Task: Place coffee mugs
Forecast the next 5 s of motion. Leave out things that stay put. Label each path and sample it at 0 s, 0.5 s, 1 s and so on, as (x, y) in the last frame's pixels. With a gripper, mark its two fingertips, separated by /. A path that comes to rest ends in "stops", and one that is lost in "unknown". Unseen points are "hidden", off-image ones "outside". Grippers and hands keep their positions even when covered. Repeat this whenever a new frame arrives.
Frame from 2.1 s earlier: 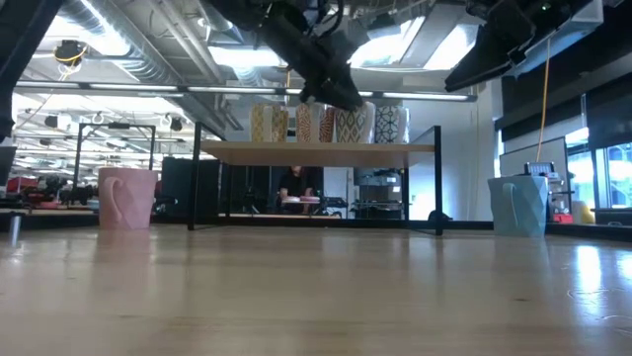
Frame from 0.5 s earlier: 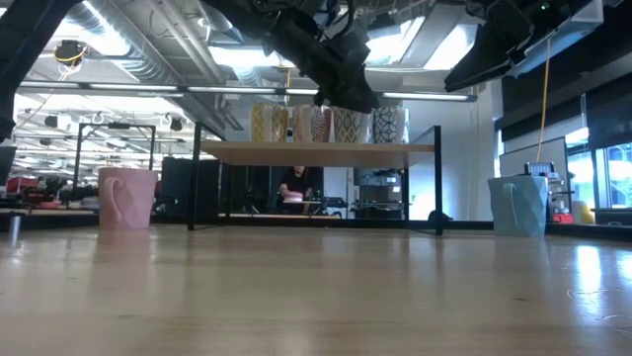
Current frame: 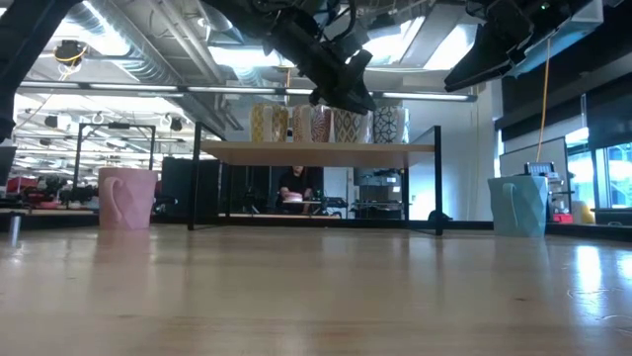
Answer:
robot's left gripper: (368, 112)/(375, 109) (372, 109)/(380, 105) (366, 110)/(375, 108) (376, 83)/(384, 79) (351, 21)/(357, 11) (279, 12)/outside (246, 52)/(245, 42) (246, 55)/(246, 45) (245, 55)/(245, 44) stops
robot's right gripper: (444, 84)/(445, 90) (444, 85)/(446, 91) (444, 85)/(445, 91) (444, 84)/(445, 90) (447, 83)/(445, 90) (453, 77)/(457, 85) (506, 120)/(516, 123) (519, 168)/(523, 167) (521, 186)/(519, 185) (515, 189)/(514, 188) (521, 181)/(520, 181)

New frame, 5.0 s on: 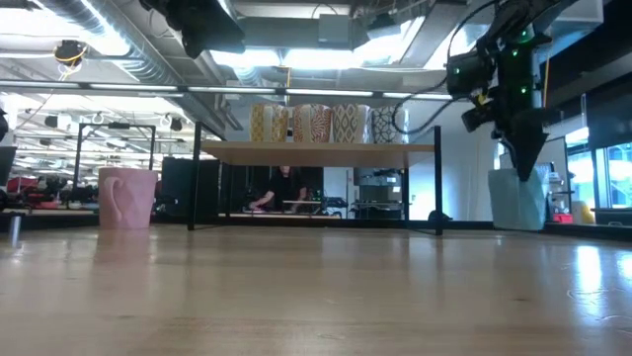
blue faceted mug: (518, 199) (526, 170) (470, 66) (419, 76) (410, 106) (404, 109) (403, 113) stops
robot's left gripper: (245, 51)/(244, 39) (245, 50)/(244, 39) (246, 54)/(245, 45) (245, 54)/(245, 45) (246, 54)/(245, 45) (246, 54)/(245, 45) (246, 53)/(246, 44) (246, 53)/(246, 44) (246, 53)/(246, 44) (248, 52)/(248, 44) (195, 50)/(197, 34)
robot's right gripper: (521, 181)/(520, 181) (534, 148)/(534, 148) (487, 49)/(487, 49) (434, 59)/(434, 59) (425, 90)/(425, 90) (417, 93)/(417, 93) (418, 98)/(417, 98) (415, 98)/(409, 98) (419, 88)/(414, 89) (423, 22)/(422, 30) outside

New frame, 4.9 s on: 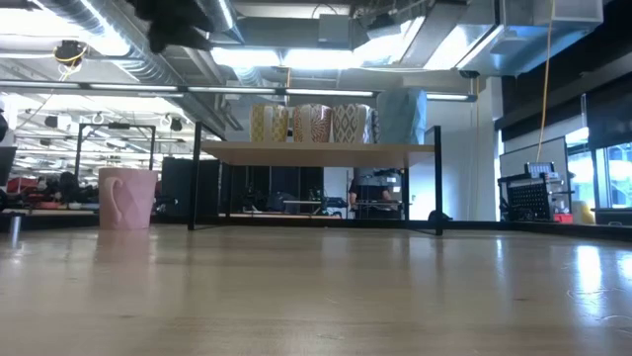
pink faceted mug: (126, 198) (126, 198) (126, 198) (126, 198) (121, 198) (119, 180) (144, 121) (176, 105) (205, 164) (220, 190) (222, 192)
robot's left gripper: (214, 49)/(216, 33) (136, 110)/(143, 105) (136, 151)/(140, 151) (137, 161)/(143, 161) (124, 183)/(127, 183) (117, 174)/(118, 174) (149, 97)/(149, 96) (202, 66)/(202, 63) (223, 157)/(223, 156) (225, 162)/(227, 158) (230, 26)/(242, 10)
robot's right gripper: outside outside outside outside outside outside outside outside/(536, 7) (620, 117)/(595, 128) (630, 120)/(596, 136) outside/(593, 135)

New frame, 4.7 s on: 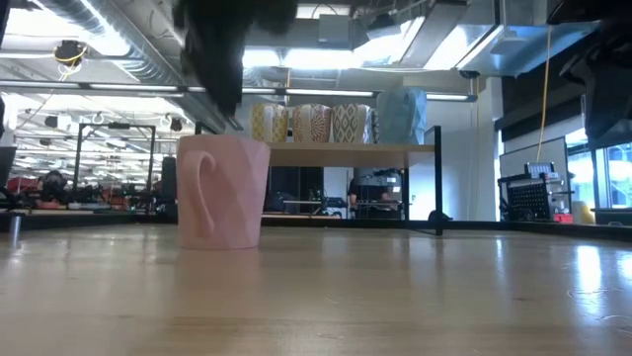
pink faceted mug: (222, 192) (222, 192) (221, 193) (220, 194) (220, 194) (222, 194) (222, 194) (212, 190) (186, 142) (229, 106) (309, 144)
robot's left gripper: (230, 118)/(234, 108) (212, 13)/outside (199, 91)/(224, 70) (198, 157)/(222, 147) (194, 188)/(219, 183) (219, 191)/(246, 186) (235, 194)/(246, 192) (214, 194)/(219, 193) (226, 113)/(229, 111) (277, 61)/(279, 58) (368, 110)/(371, 109)
robot's right gripper: outside/(595, 136) (628, 122)/(585, 134) outside/(588, 136) outside/(601, 151) outside/(599, 152) outside/(608, 154) outside/(603, 154) outside/(601, 153) outside/(588, 149) (627, 142)/(584, 148) (609, 136)/(570, 142)

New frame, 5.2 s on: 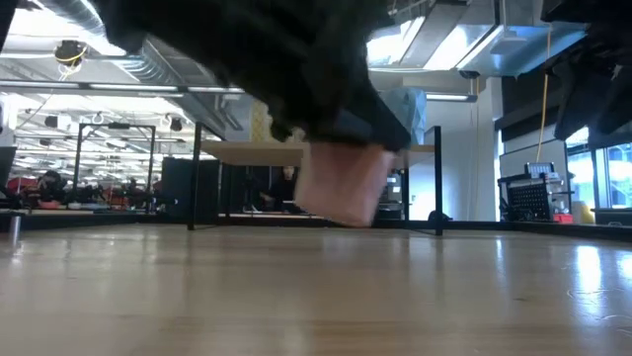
pink faceted mug: (347, 172) (359, 184) (364, 190) (364, 192) (362, 193) (354, 177) (347, 105) (343, 65) (348, 80) (348, 100) (351, 111)
robot's left gripper: (402, 140)/(405, 139) (413, 179)/(418, 179) (365, 201)/(375, 202) (329, 202)/(340, 202) (325, 186)/(343, 178) (323, 185)/(328, 184) (313, 80)/(317, 77) (320, 54)/(325, 53) (344, 81)/(348, 81) (342, 98)/(347, 98) (346, 107)/(350, 106)
robot's right gripper: (598, 133)/(562, 139) (596, 130)/(562, 138) (597, 129)/(565, 138) (586, 128)/(557, 136) (573, 123)/(547, 131) (573, 123)/(546, 131) (510, 45)/(500, 60) (507, 16)/(503, 27) (525, 14)/(518, 23) (530, 23)/(522, 30) (530, 23)/(522, 30)

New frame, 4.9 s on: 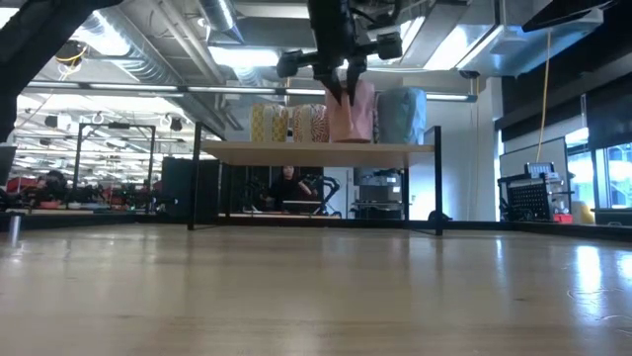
robot's left gripper: (345, 106)/(350, 105) (348, 110)/(353, 109) (351, 109)/(360, 107) (349, 109)/(365, 106) (352, 90)/(367, 87) (351, 78)/(366, 74) (350, 40)/(362, 32) outside outside outside outside
robot's right gripper: (530, 23)/(522, 30) (533, 27)/(524, 33) (533, 26)/(524, 33) (534, 26)/(524, 33) (534, 26)/(524, 33) (534, 26)/(524, 33) (534, 25)/(525, 33) outside/(506, 15) (460, 4)/(453, 29) (447, 21)/(439, 45) (444, 24)/(438, 48)

